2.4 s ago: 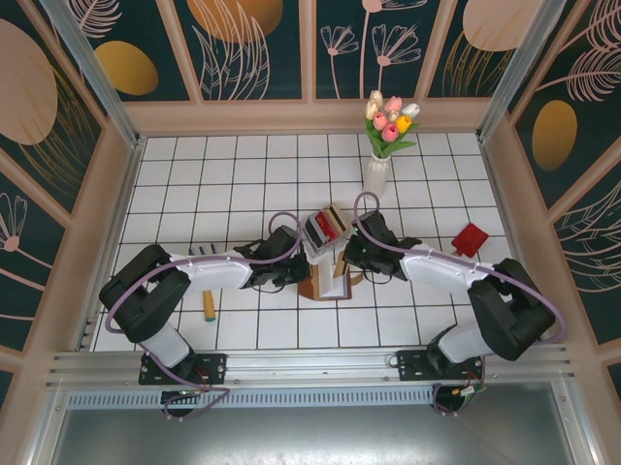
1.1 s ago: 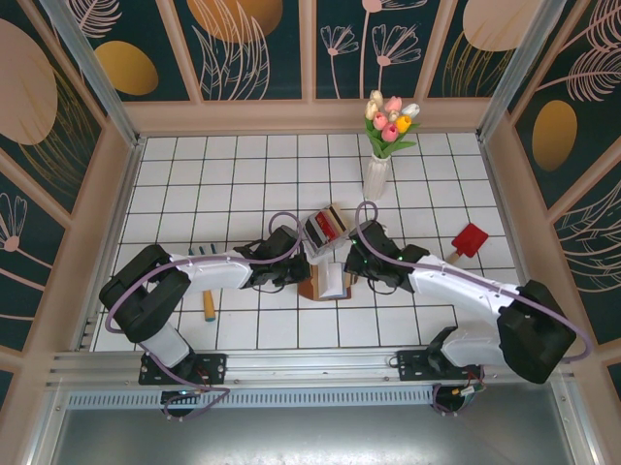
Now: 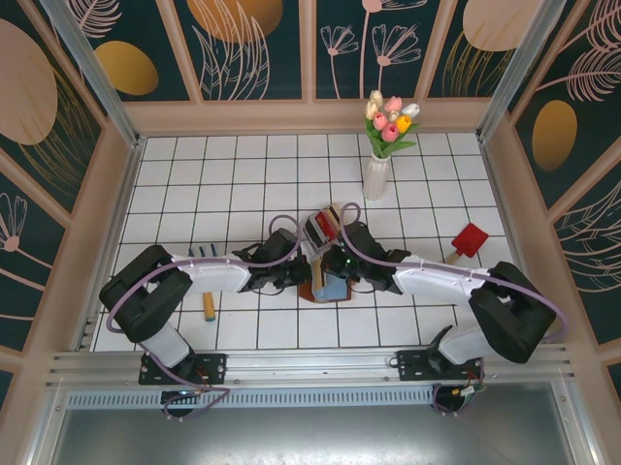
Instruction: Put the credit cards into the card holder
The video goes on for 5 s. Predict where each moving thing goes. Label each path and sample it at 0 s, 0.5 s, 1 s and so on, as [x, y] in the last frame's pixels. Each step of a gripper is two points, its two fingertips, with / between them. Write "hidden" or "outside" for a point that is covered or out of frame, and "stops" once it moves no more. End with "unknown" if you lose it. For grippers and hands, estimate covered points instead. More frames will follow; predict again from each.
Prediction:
brown leather card holder: [323, 284] [317, 284] [308, 286] stops
gold credit card: [319, 274] [315, 276] [308, 278] [309, 278] [314, 278] [314, 279] [316, 279] [311, 282] [306, 283] [301, 282] [296, 282]
robot's left gripper: [308, 275]/[310, 275] [295, 278]/[304, 276] [281, 270]/[304, 265] [283, 277]/[299, 274] [287, 277]/[293, 276] [287, 278]/[293, 277] [287, 278]/[294, 277] [287, 278]/[294, 277] [283, 279]/[295, 277] [282, 279]/[296, 277] [275, 281]/[279, 280]
robot's right gripper: [324, 262]/[324, 262] [323, 268]/[323, 268] [316, 270]/[316, 270] [316, 269]/[316, 269] [322, 266]/[322, 266] [324, 270]/[324, 270] [324, 268]/[324, 269] [321, 274]/[322, 274] [315, 273]/[315, 273] [307, 274]/[308, 275] [307, 274]/[308, 274]

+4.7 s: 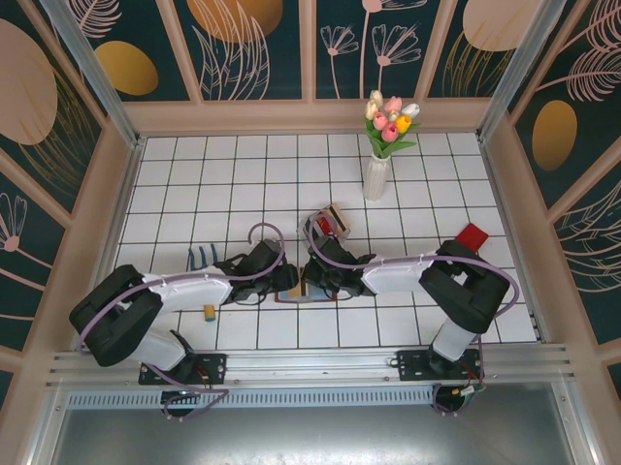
robot's left gripper: [277, 279]/[293, 276] [277, 281]/[278, 281] [278, 280]/[280, 280] [271, 275]/[282, 273] [265, 265]/[284, 262] [264, 256]/[283, 250] stops
robot's right gripper: [307, 274]/[308, 274] [301, 273]/[303, 273] [301, 272]/[309, 274] [315, 259]/[330, 263] [344, 230]/[361, 235] [312, 223]/[325, 221] [311, 227]/[324, 223] [314, 224]/[324, 221] [317, 223]/[324, 220] stops

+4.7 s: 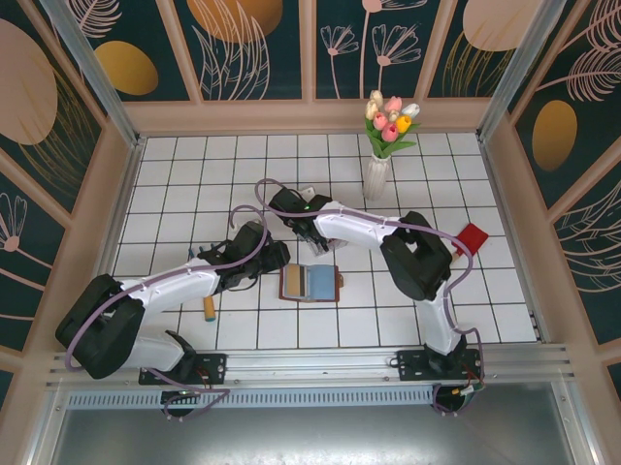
black credit card: [315, 235] [314, 234] [314, 233] [313, 227] [310, 223] [309, 222] [312, 222] [307, 221] [303, 233] [302, 268] [303, 277]
robot's left gripper: [264, 260]/[283, 253] [263, 260]/[283, 253] [263, 260]/[284, 253] [263, 260]/[284, 253] [263, 260]/[284, 253] [267, 240]/[285, 232] [290, 220]/[297, 215] [295, 220]/[296, 220] [290, 229]/[290, 229] [290, 267]/[290, 267] [295, 275]/[295, 274]
robot's right gripper: [317, 225]/[326, 221] [322, 222]/[328, 220] [321, 219]/[324, 217] [319, 218]/[319, 217] [318, 213]/[318, 213] [316, 218]/[317, 218] [320, 212]/[321, 212] [315, 210]/[315, 210] [327, 228]/[336, 234] [340, 267]/[351, 273] [335, 273]/[346, 278]

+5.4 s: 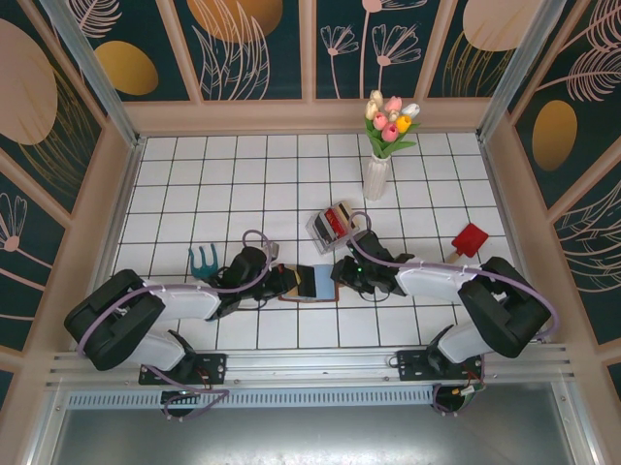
robot's left gripper: [298, 279]/[298, 279] [293, 278]/[293, 278] [295, 281]/[295, 281] [302, 283]/[302, 283] [307, 278]/[308, 278] [306, 280]/[312, 276] [307, 279]/[313, 276] [306, 280]/[313, 277] [300, 274]/[308, 272] [307, 274]/[316, 272] [309, 277]/[318, 276]

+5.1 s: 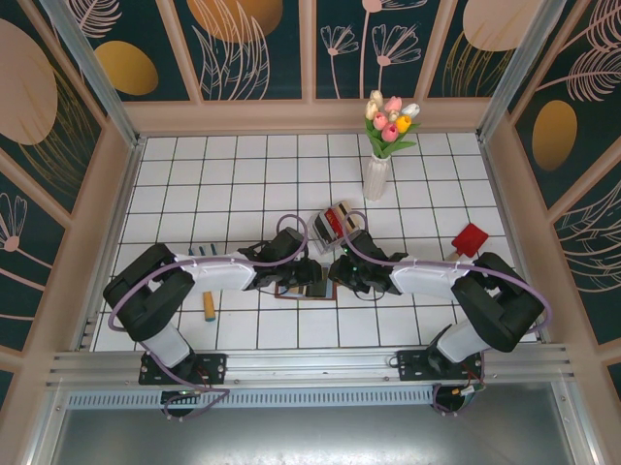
robot's left gripper: [310, 278]/[319, 276] [303, 270]/[313, 268] [277, 250]/[292, 246] [267, 273]/[283, 268] [281, 278]/[287, 276] [288, 275]/[288, 274] [281, 271]/[287, 270] [271, 250]/[288, 247] [286, 240]/[304, 235] stops
robot's right gripper: [333, 275]/[340, 278] [335, 269]/[345, 274] [335, 243]/[343, 246] [307, 284]/[308, 284] [307, 286]/[308, 286] [318, 283]/[319, 283] [314, 266]/[321, 266] [340, 211]/[353, 211] [336, 216]/[346, 214] [333, 218]/[343, 215] [338, 216]/[346, 213]

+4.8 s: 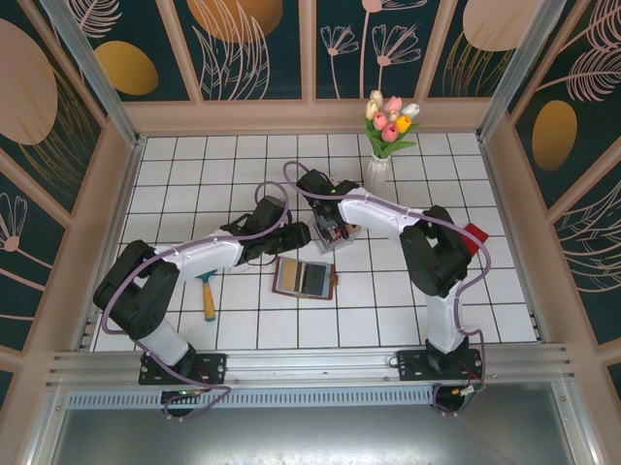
robot's right gripper: [335, 217]/[344, 214] [341, 215]/[345, 213] [343, 213]/[346, 212] [342, 212]/[346, 210] [339, 216]/[348, 213] [345, 215]/[350, 213] [347, 213]/[348, 213] [343, 213]/[351, 210] [346, 217]/[354, 214] [350, 214]/[352, 213] [345, 215]/[354, 212]

